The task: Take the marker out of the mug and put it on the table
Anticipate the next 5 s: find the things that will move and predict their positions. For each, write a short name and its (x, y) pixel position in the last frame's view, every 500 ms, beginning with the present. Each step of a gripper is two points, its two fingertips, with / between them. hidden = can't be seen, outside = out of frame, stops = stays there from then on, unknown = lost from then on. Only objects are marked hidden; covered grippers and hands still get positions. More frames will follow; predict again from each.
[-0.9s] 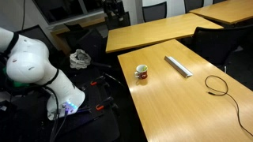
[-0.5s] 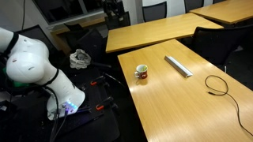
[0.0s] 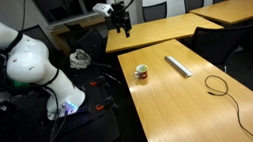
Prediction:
yellow marker: (142, 71) (142, 71) (142, 71) (142, 71) (142, 71) (142, 71) (142, 71) (142, 71) (144, 69) (144, 75) (146, 85)
gripper: (128, 37)/(120, 33) (136, 53)/(129, 48) (137, 61)/(131, 56) (137, 62)/(131, 56) (140, 66)/(137, 63) (142, 69)/(139, 66) (144, 71)/(141, 68) (144, 69)/(143, 68) (147, 63)/(146, 62) (149, 71)/(147, 70) (145, 85)/(142, 85)

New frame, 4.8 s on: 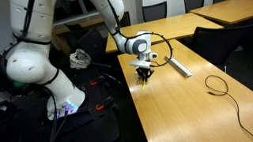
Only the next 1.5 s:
yellow marker: (144, 84) (148, 88) (152, 91) (155, 94)
gripper: (146, 81)/(144, 81) (146, 88)/(143, 88) (153, 88)/(147, 90) (158, 74)/(147, 76)

